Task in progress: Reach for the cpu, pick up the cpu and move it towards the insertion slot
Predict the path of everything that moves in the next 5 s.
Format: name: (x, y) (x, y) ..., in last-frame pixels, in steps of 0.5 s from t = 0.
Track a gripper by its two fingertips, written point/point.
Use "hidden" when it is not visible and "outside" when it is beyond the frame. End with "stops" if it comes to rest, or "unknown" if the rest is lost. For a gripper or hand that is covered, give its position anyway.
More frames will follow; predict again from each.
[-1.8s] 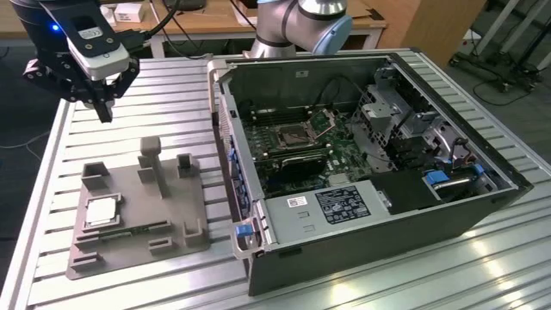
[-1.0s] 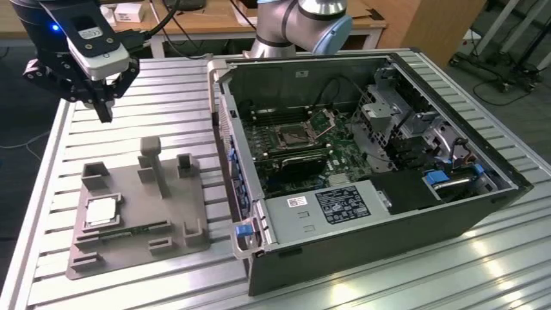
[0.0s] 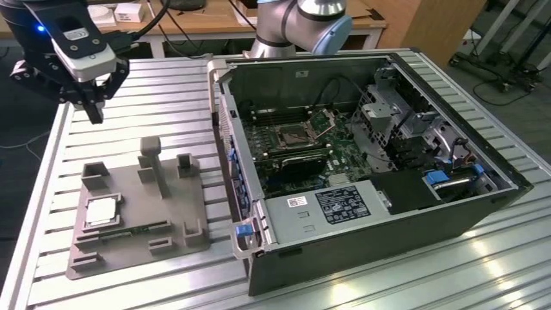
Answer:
gripper: (127, 156)/(127, 156) (123, 157)/(123, 157) (122, 157)/(121, 157) (121, 157)/(120, 157) (118, 157)/(118, 157) (117, 158)/(116, 158) (117, 158)/(116, 158) (116, 158)/(116, 158) (116, 158)/(115, 158) (113, 158)/(112, 158) (106, 159)/(106, 159)

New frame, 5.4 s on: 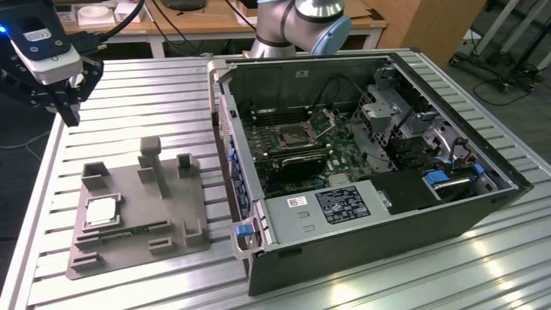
gripper: (105, 159)/(105, 159) (105, 159)/(105, 159) (105, 160)/(105, 160) (105, 161)/(105, 161) (105, 163)/(105, 163) (109, 165)/(102, 166) (118, 171)/(95, 174) (123, 178)/(88, 183) stops

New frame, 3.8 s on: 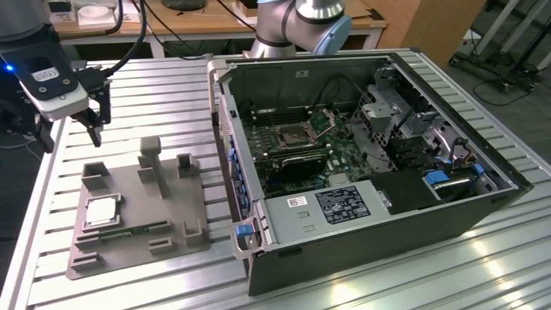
gripper: (125, 178)/(86, 184) (125, 178)/(86, 184) (126, 179)/(86, 185) (126, 180)/(87, 186) (127, 183)/(88, 189) (127, 188)/(88, 194) stops

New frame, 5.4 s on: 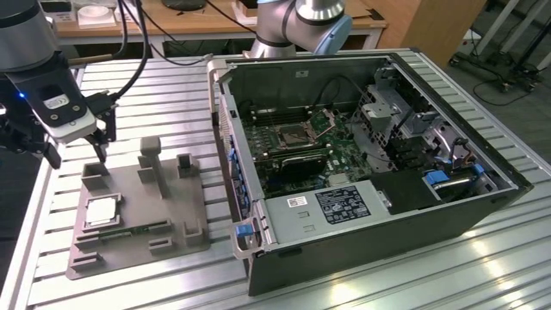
gripper: (129, 192)/(91, 199) (130, 194)/(91, 201) (130, 198)/(93, 205) (131, 203)/(93, 210) (130, 205)/(93, 211) (130, 205)/(93, 211) (131, 205)/(93, 211) (130, 205)/(93, 212) (131, 208)/(94, 215) (131, 212)/(95, 218) (132, 215)/(96, 222)

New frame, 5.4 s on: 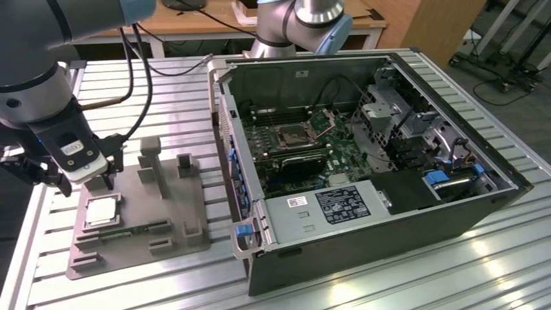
gripper: (133, 217)/(97, 224) (135, 221)/(98, 228) (137, 223)/(97, 230) (138, 225)/(99, 233) (139, 228)/(101, 236) (140, 231)/(102, 239) (140, 233)/(102, 241) (141, 236)/(104, 243) stops

